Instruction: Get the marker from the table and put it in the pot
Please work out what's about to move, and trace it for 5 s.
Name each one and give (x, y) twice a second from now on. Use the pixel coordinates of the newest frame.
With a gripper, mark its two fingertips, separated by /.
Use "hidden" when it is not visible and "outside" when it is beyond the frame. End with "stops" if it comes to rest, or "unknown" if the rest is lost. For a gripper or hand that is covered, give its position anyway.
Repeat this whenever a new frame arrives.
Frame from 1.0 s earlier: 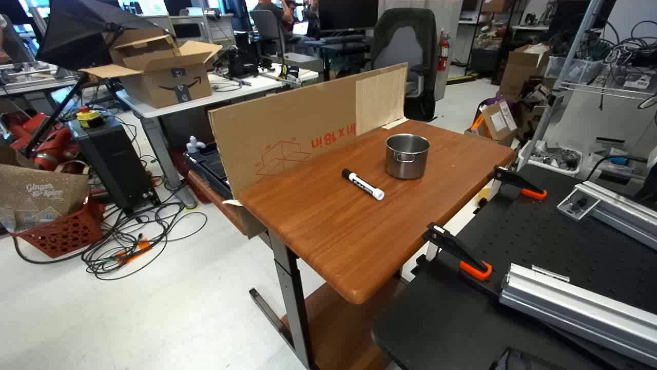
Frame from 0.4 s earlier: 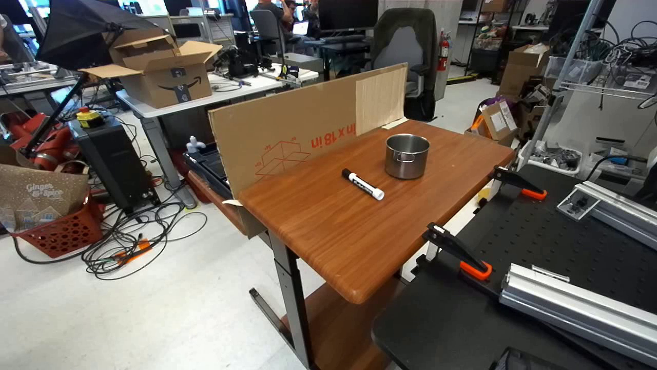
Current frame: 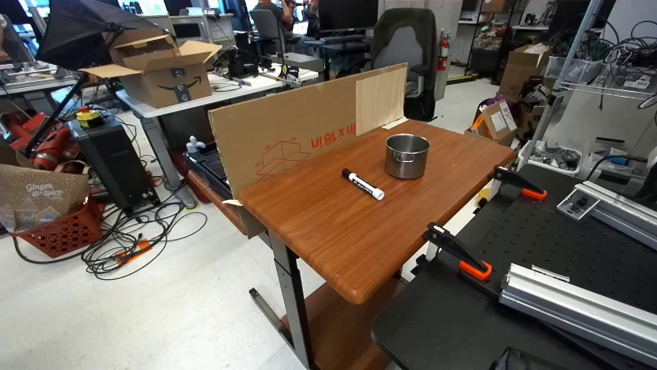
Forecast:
gripper: outside outside (451, 18)/(419, 27) (407, 67)/(372, 80) (393, 104)/(359, 120) (388, 128)/(357, 149) (381, 140)/(352, 164) (379, 147)/(354, 173) (371, 153)/(347, 181) (368, 160)/(348, 186) (363, 170)/(355, 180)

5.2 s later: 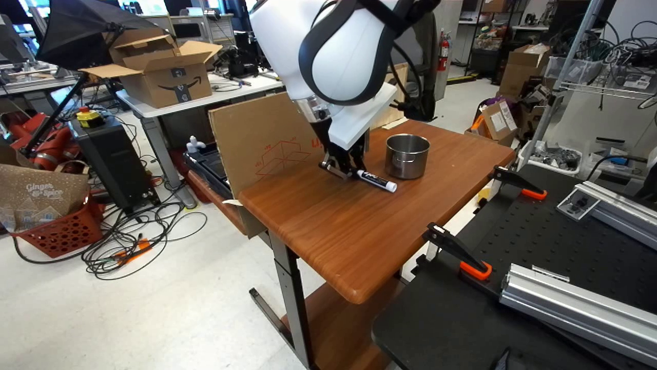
black and white marker: (373, 179) (369, 175) (356, 159) (347, 131) (363, 115) (380, 100) (393, 110) (400, 124) (402, 137) (401, 145) (399, 146)
gripper: (362, 170)/(356, 177) (358, 166)/(353, 172) (344, 149)/(339, 155) (338, 116)/(331, 121) (356, 86)/(348, 90) (378, 83)/(369, 86) (392, 94)/(383, 97) (398, 104)/(390, 107) (396, 116)/(388, 119) (396, 125)/(386, 129) (405, 118)/(375, 132)

